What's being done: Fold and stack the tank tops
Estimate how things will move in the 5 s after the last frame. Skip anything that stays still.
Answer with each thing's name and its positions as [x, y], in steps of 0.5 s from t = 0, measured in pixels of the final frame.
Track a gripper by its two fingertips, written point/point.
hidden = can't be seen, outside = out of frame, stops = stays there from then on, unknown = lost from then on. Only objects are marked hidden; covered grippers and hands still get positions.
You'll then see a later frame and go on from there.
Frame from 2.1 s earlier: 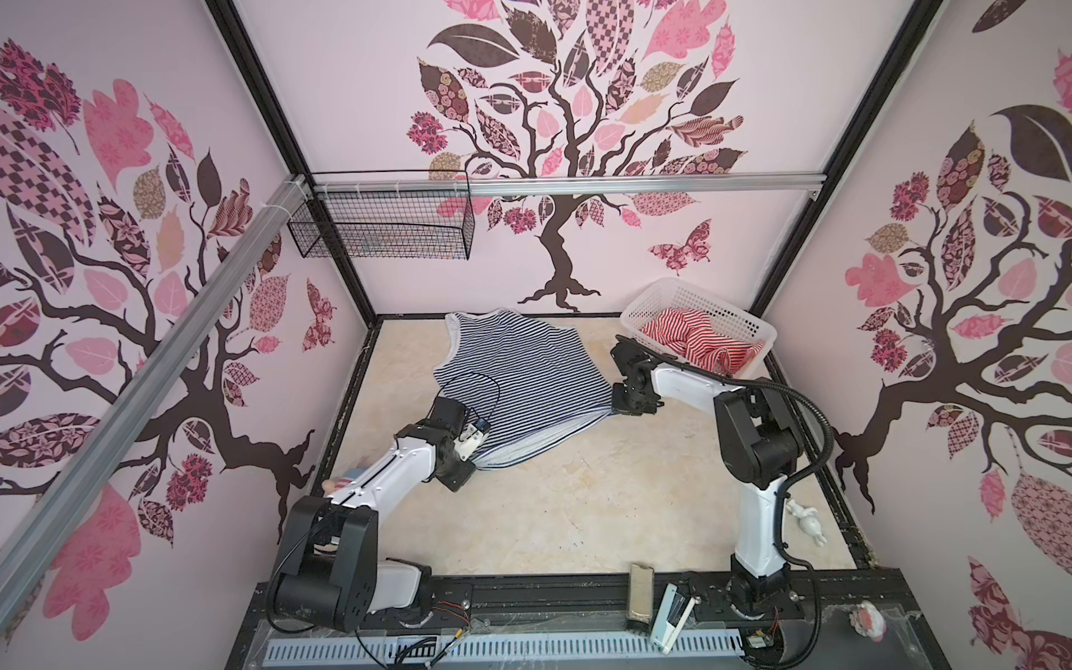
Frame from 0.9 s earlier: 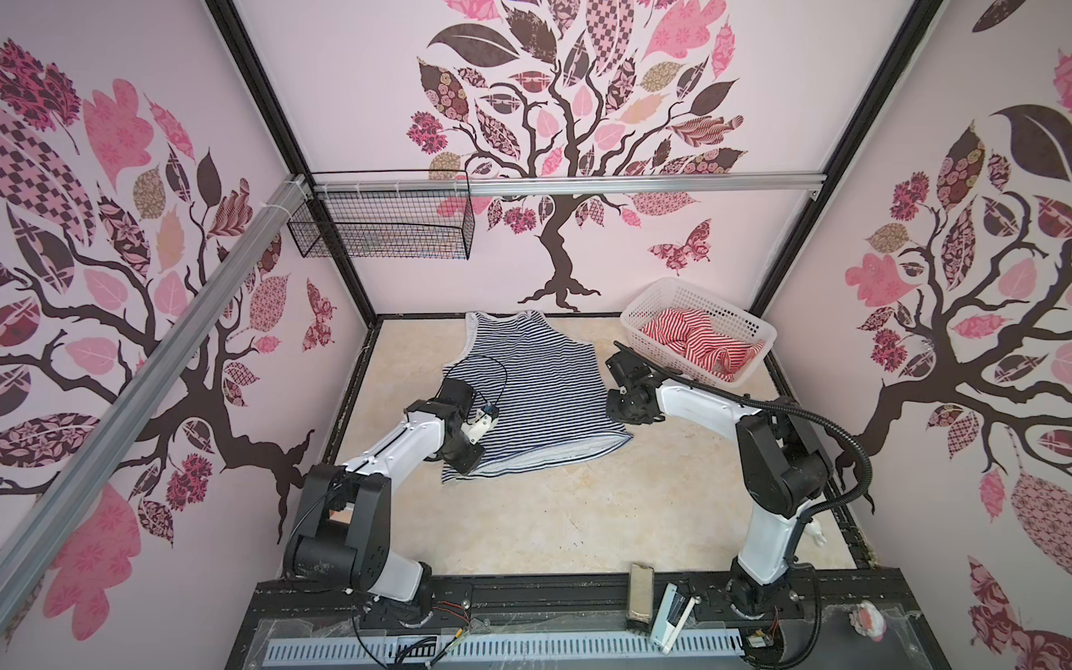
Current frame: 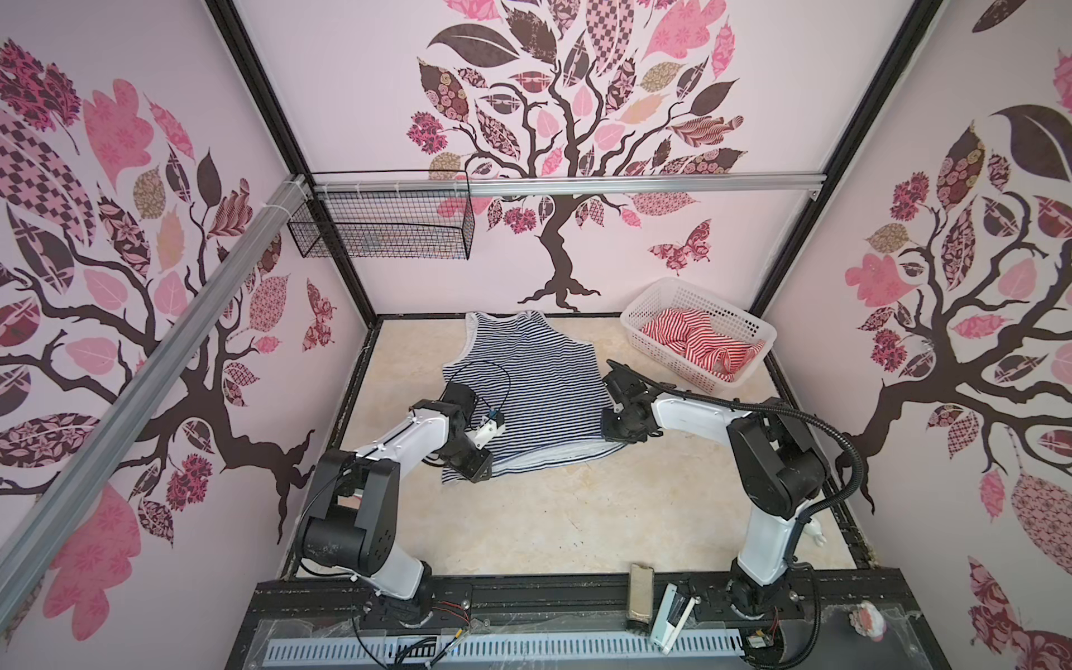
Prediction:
navy and white striped tank top: [531, 397] [531, 397] [531, 397] [531, 397] [531, 397] [531, 397] [530, 398] [529, 399] [527, 402] [530, 422] [538, 444]
left gripper: [482, 469]/[474, 479] [489, 477]/[484, 481] [484, 482]/[479, 487] [499, 460]/[489, 470] [517, 456]/[508, 464] [521, 458]/[514, 466] [516, 453]/[508, 461] [512, 447]/[502, 457] [502, 422]/[493, 430] [518, 452]/[509, 460] [526, 460]/[515, 470]
right gripper: [605, 432]/[606, 441] [616, 447]/[618, 452] [621, 444]/[623, 449] [603, 418]/[605, 428] [599, 424]/[600, 434] [601, 432]/[603, 440] [604, 437]/[606, 444] [607, 441]/[609, 448] [598, 441]/[600, 448] [608, 418]/[611, 424] [614, 412]/[619, 418]

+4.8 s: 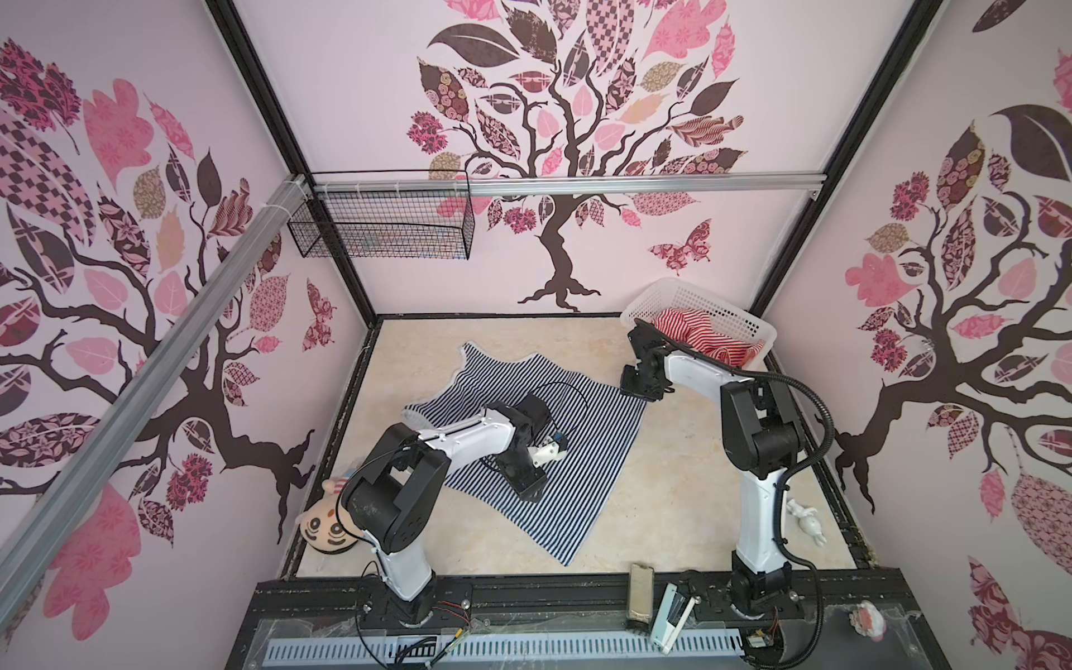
left gripper: [543, 487]/[531, 497] [502, 418]/[492, 428] [490, 414]/[481, 422] [488, 420]/[478, 428] [488, 404]/[478, 412] [485, 388]/[477, 393] [477, 378]/[470, 381] [470, 371]/[462, 375] [488, 416]/[477, 426] [501, 478]/[485, 491] [504, 496]/[490, 508]
right gripper: [626, 390]/[632, 395] [596, 445]/[599, 453] [608, 442]/[612, 449] [613, 431]/[616, 439] [613, 461]/[616, 471] [615, 488]/[618, 497] [608, 478]/[611, 485] [603, 467]/[606, 475] [615, 471]/[617, 481] [638, 494]/[640, 505] [644, 501]/[646, 513]

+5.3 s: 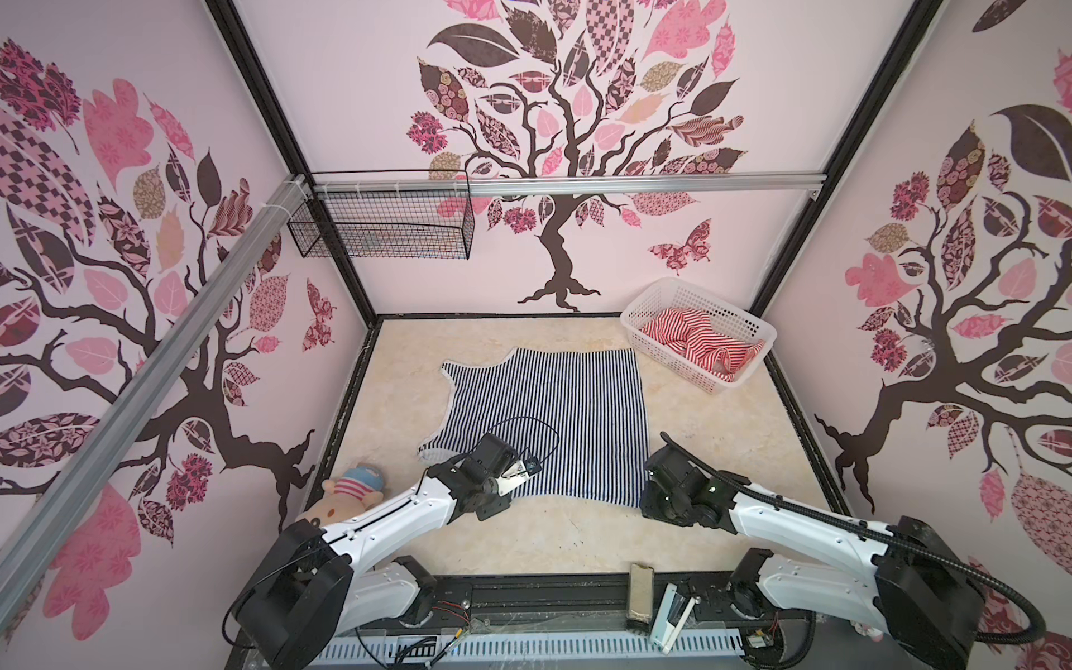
left gripper: [506, 499]/[492, 511] [505, 502]/[495, 512] [502, 504]/[497, 509] [502, 510]/[497, 515] [507, 513]/[503, 518] [506, 479]/[501, 484] [512, 458]/[507, 463] [513, 445]/[504, 453] [496, 451]/[482, 463] [461, 482]/[448, 495] [455, 510]/[442, 522]
right gripper: [645, 502]/[647, 514] [641, 503]/[643, 512] [642, 505]/[644, 510] [645, 500]/[647, 505] [657, 496]/[658, 501] [650, 464]/[652, 469] [637, 444]/[639, 449] [632, 433]/[633, 440] [629, 435]/[630, 446] [623, 449]/[625, 458] [625, 449]/[627, 456]

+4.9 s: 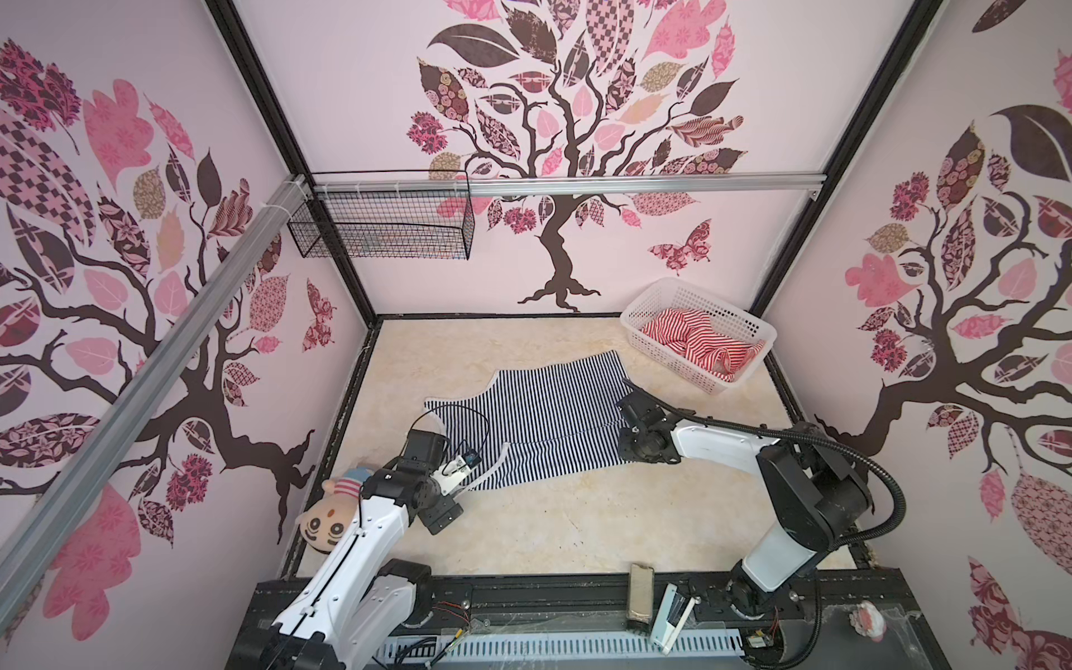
left gripper: [456, 509]/[442, 521] [454, 513]/[440, 524] [454, 509]/[441, 520] [455, 506]/[442, 516] [456, 502]/[442, 513] [451, 494]/[438, 503] [449, 491]/[436, 499] [457, 475]/[444, 485] [465, 461]/[452, 473] [461, 473]/[448, 484] [460, 475]/[446, 486]
right gripper: [623, 449]/[625, 456] [633, 451]/[635, 457] [634, 451]/[635, 457] [634, 451]/[636, 457] [635, 451]/[637, 457] [635, 449]/[637, 456] [636, 449]/[638, 457] [608, 441]/[610, 450] [574, 433]/[575, 443] [544, 438]/[547, 448] [528, 443]/[531, 454]

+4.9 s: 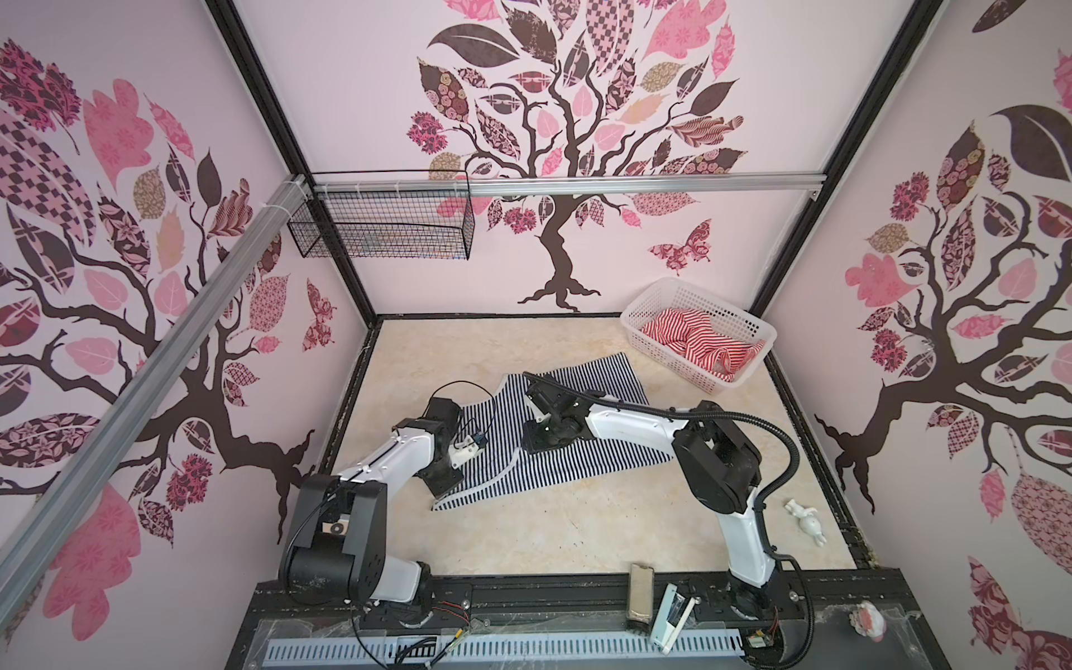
left gripper: [459, 481]/[446, 491] [473, 454]/[460, 466] [517, 436]/[504, 448] [520, 440]/[509, 449] [523, 442]/[513, 451] [523, 443]/[513, 452] [521, 442]/[511, 451] [519, 439]/[508, 448] [506, 452]/[493, 463] [476, 491]/[461, 504] [464, 491]/[452, 500]
right gripper: [524, 441]/[528, 451] [553, 453]/[556, 463] [614, 457]/[616, 467] [637, 455]/[639, 465] [655, 454]/[657, 464] [655, 455]/[657, 464] [655, 457]/[657, 464] [654, 457]/[656, 464] [651, 456]/[652, 463] [645, 452]/[647, 459] [643, 461]/[645, 467]

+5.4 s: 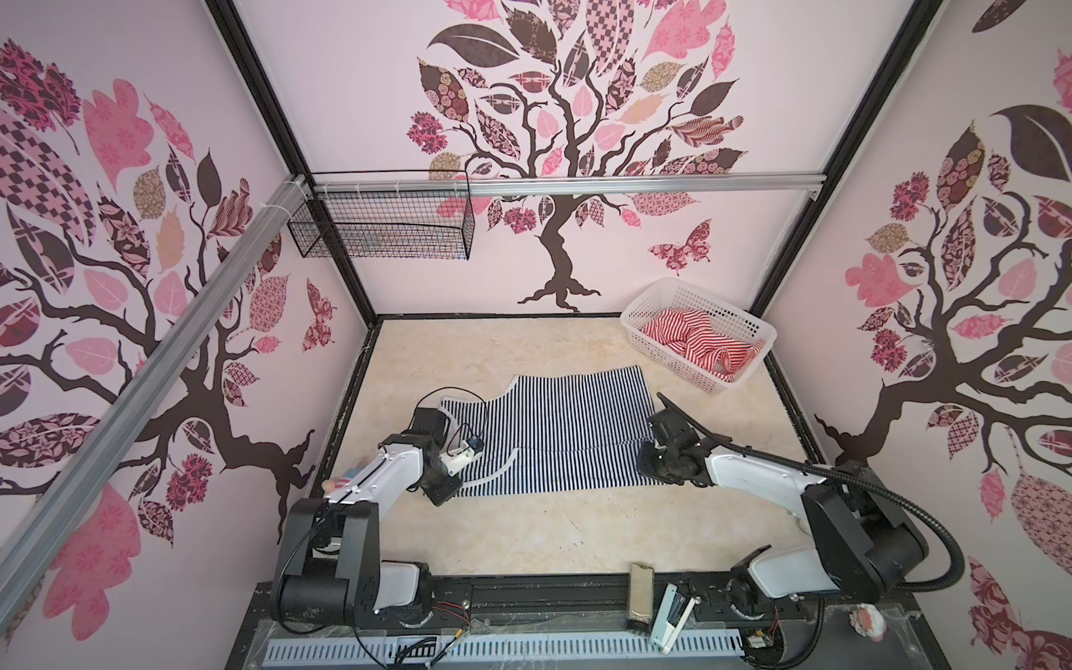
navy and white striped tank top: [551, 437] [559, 454] [561, 457] [561, 457] [560, 458] [552, 463] [543, 469] stops
left gripper: [454, 491]/[446, 497] [440, 503]/[429, 511] [469, 459]/[456, 470] [507, 403]/[495, 413] [509, 409]/[498, 419] [499, 418]/[489, 428] [489, 427]/[479, 437] [509, 407]/[498, 417] [518, 399]/[507, 409] stops
right gripper: [641, 467]/[643, 474] [651, 491]/[653, 499] [643, 465]/[644, 475] [633, 417]/[635, 427] [629, 417]/[633, 426] [622, 423]/[625, 432] [615, 429]/[618, 437] [625, 408]/[629, 417] [632, 399]/[636, 407] stops

